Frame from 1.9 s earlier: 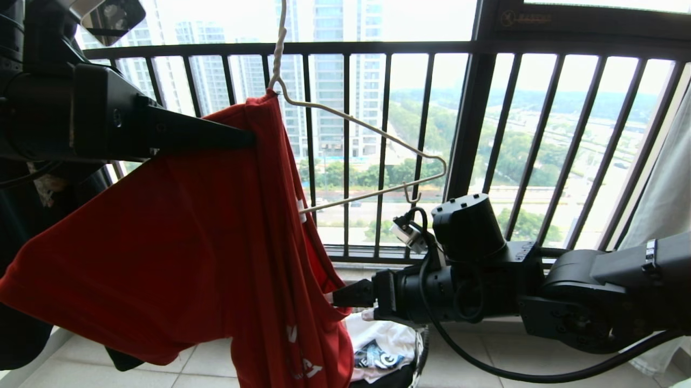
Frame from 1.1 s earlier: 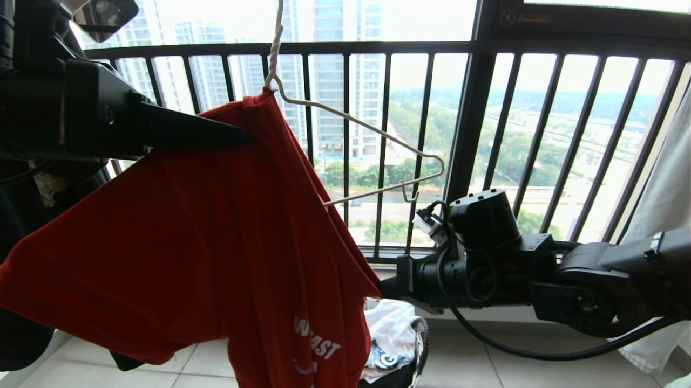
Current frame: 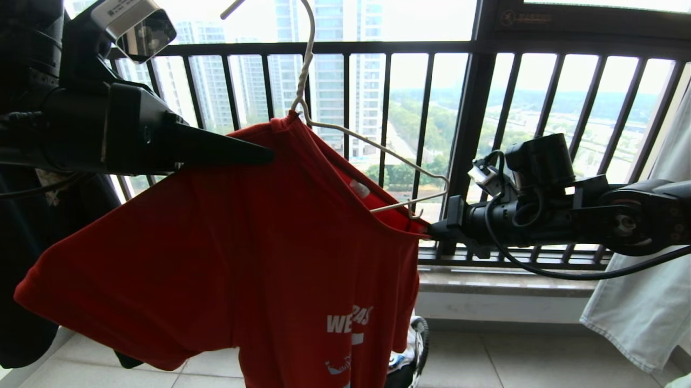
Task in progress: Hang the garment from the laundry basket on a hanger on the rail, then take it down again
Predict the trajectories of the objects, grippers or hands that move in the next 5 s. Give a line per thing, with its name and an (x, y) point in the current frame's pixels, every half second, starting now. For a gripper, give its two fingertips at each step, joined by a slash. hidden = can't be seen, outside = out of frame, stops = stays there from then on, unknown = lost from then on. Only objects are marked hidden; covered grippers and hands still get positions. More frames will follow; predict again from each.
red T-shirt: (248, 269) (274, 274) (285, 280) (300, 287) (316, 295) (325, 301) (338, 293) (351, 285) (360, 277) (368, 269) (374, 264)
white wire hanger: (304, 162) (313, 170) (321, 177) (332, 189) (344, 203) (358, 217) (367, 212) (375, 206) (379, 191) (383, 175) (385, 166)
robot's left gripper: (269, 152)/(269, 151) (284, 162)/(285, 161) (293, 170)/(294, 170) (306, 180)/(308, 180) (325, 196)/(327, 196) (345, 215)/(347, 215) (354, 220)/(357, 221) (363, 205)/(366, 205) (367, 196)/(370, 196) (371, 173)/(374, 173) (372, 174)/(376, 175)
robot's right gripper: (423, 233)/(423, 234) (439, 224)/(440, 225) (449, 205)/(450, 205) (455, 183)/(455, 183) (443, 171)/(443, 172) (438, 168)/(439, 168) (430, 164)/(431, 164) (412, 149)/(413, 150) (397, 135)/(398, 135) (406, 129)/(408, 129) (411, 120)/(412, 120)

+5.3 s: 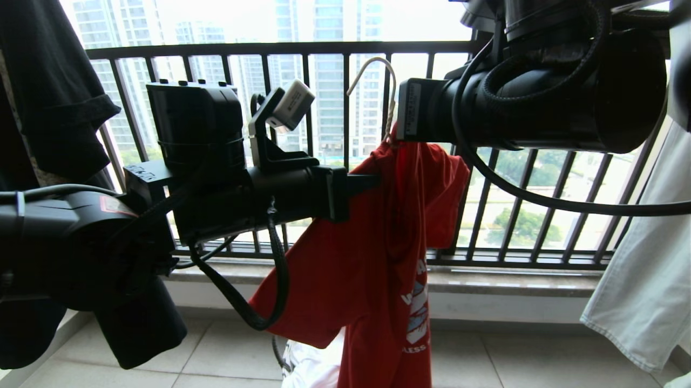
red T-shirt: (374, 264) (372, 264) (371, 264) (367, 260) (365, 255) (355, 258) (347, 267) (341, 271) (336, 270) (331, 269) (329, 269)
white wire hanger: (385, 166) (384, 164) (382, 161) (379, 154) (378, 145) (369, 150) (360, 165) (357, 173) (356, 167) (354, 162) (352, 160)
robot's left gripper: (375, 175)/(379, 175) (376, 174)/(380, 175) (376, 169)/(380, 169) (373, 164)/(377, 164) (370, 153)/(374, 152) (354, 160)/(357, 159) (336, 178)/(336, 178) (335, 186)/(335, 186) (332, 179)/(332, 178) (327, 175)/(327, 174) (325, 175)/(325, 174)
robot's right gripper: (408, 119)/(410, 119) (403, 119)/(405, 119) (380, 120)/(427, 122) (384, 129)/(447, 131) (488, 141)/(489, 141) (518, 136)/(519, 136) (498, 157)/(519, 141) (457, 167)/(491, 129) (437, 188)/(467, 140) (443, 197)/(455, 145) (429, 210)/(432, 155)

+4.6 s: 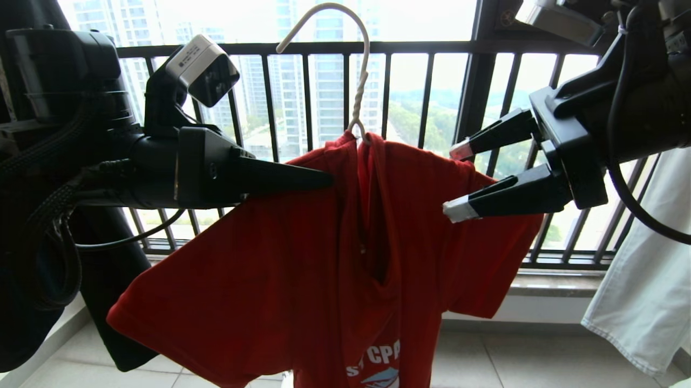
red T-shirt: (330, 269) (328, 269) (333, 276) (338, 282) (343, 289) (354, 289) (377, 286) (413, 291) (412, 295) (400, 283) (396, 272)
white wire hanger: (353, 162) (352, 160) (355, 165) (358, 172) (361, 178) (358, 181) (356, 182) (364, 196) (372, 196) (372, 176) (375, 158)
robot's left gripper: (327, 175)/(326, 174) (325, 174)/(324, 173) (322, 170)/(321, 169) (321, 168)/(321, 167) (321, 167)/(320, 166) (321, 169)/(320, 167) (323, 172)/(317, 166) (306, 154)/(299, 141) (289, 139)/(279, 121) (271, 121)/(262, 96) (259, 110)/(251, 76)
robot's right gripper: (445, 206)/(453, 152) (425, 213)/(427, 159) (413, 228)/(410, 172) (402, 224)/(400, 196) (402, 220)/(401, 210) (401, 217)/(401, 207) (398, 212)/(398, 202) (405, 209)/(404, 205) (414, 208)/(413, 204) (414, 180)/(414, 177) (416, 160)/(417, 158)

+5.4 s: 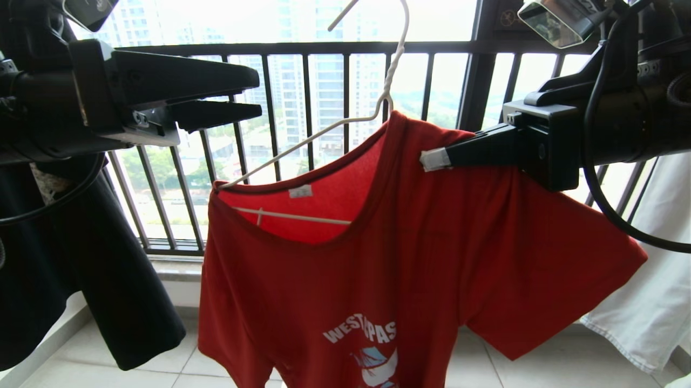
red T-shirt: (399, 267) (409, 265) (415, 258) (446, 250) (498, 249) (519, 254) (527, 259) (535, 265) (539, 273) (539, 277) (538, 279)
white wire hanger: (381, 151) (386, 147) (398, 135) (435, 128) (504, 130) (538, 136) (556, 143) (572, 151) (571, 164) (570, 172) (569, 178)
robot's left gripper: (257, 107)/(250, 73) (256, 105)/(251, 76) (252, 83)/(252, 82) (249, 73)/(249, 71) (248, 71)/(248, 69) (253, 73)/(252, 71) (251, 72)/(251, 71) (251, 73)/(251, 71) (247, 69)/(247, 68) (228, 50)/(227, 48) (226, 49)/(225, 47)
robot's right gripper: (425, 154)/(425, 152) (430, 151)/(430, 149) (439, 146)/(439, 144) (473, 130)/(473, 129) (542, 130)/(542, 130) (587, 141)/(588, 140) (605, 151)/(606, 150) (608, 158)/(609, 157) (606, 175)/(607, 173) (605, 183)/(606, 182) (603, 189)/(605, 187)

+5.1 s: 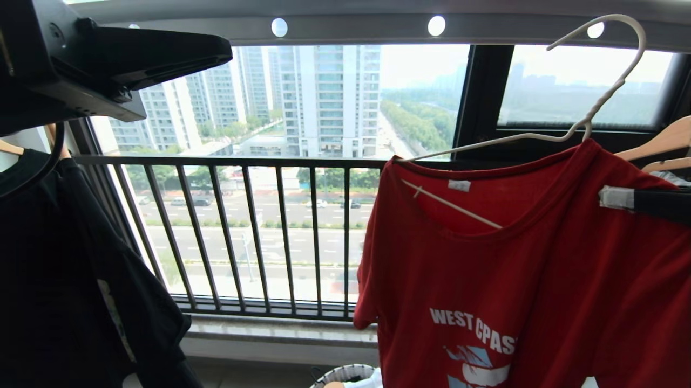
red T-shirt: (538, 280) (540, 280) (538, 281) (511, 274) (485, 268) (463, 265) (447, 257) (444, 254) (440, 259) (440, 263) (446, 266)
white wire hanger: (569, 180) (571, 181) (573, 182) (533, 173) (493, 167) (457, 165) (443, 157) (439, 154) (434, 161) (431, 166) (431, 169)
robot's left gripper: (226, 50)/(225, 48) (226, 50)/(225, 48) (226, 51)/(226, 48) (237, 59)/(236, 57) (238, 59)/(237, 57) (238, 60)/(237, 58) (237, 62)/(237, 60) (235, 59)/(235, 57) (232, 55)/(231, 53) (228, 51)/(227, 49) (228, 50)/(227, 48)
robot's right gripper: (603, 190)/(605, 189) (606, 194)/(607, 192) (609, 195)/(610, 193) (572, 187)/(573, 185) (516, 174)/(518, 172) (479, 168)/(481, 167) (463, 159)/(465, 158) (460, 153)/(463, 153) (452, 169)/(455, 168) (449, 177)/(451, 176) (444, 178)/(463, 170)

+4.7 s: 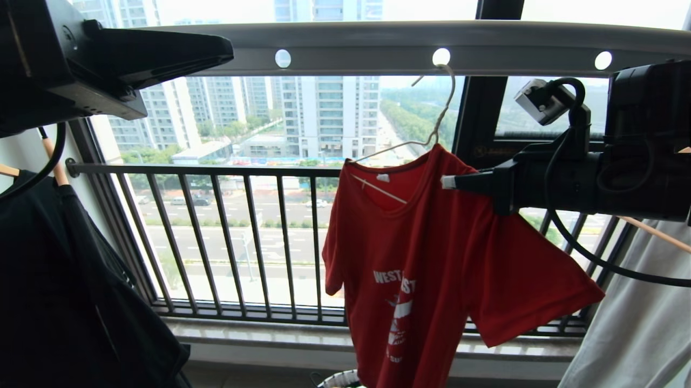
red T-shirt: (439, 265) (453, 267) (444, 264) (431, 258) (446, 259) (460, 265) (453, 266) (451, 265) (454, 264) stops
robot's left gripper: (227, 50)/(227, 48) (228, 51)/(227, 49) (228, 50)/(228, 48) (237, 58)/(237, 56) (285, 100)/(286, 98) (320, 143)/(321, 143) (320, 144)/(322, 143) (327, 155)/(329, 155) (338, 181)/(339, 181) (330, 187)/(347, 184) (320, 183)/(353, 173)
robot's right gripper: (447, 179)/(454, 177) (448, 170)/(473, 160) (479, 142)/(505, 134) (492, 135)/(493, 135) (455, 130)/(467, 128) (424, 121)/(456, 115) (404, 126)/(436, 120) (414, 124)/(417, 123) (414, 123)/(417, 122) stops

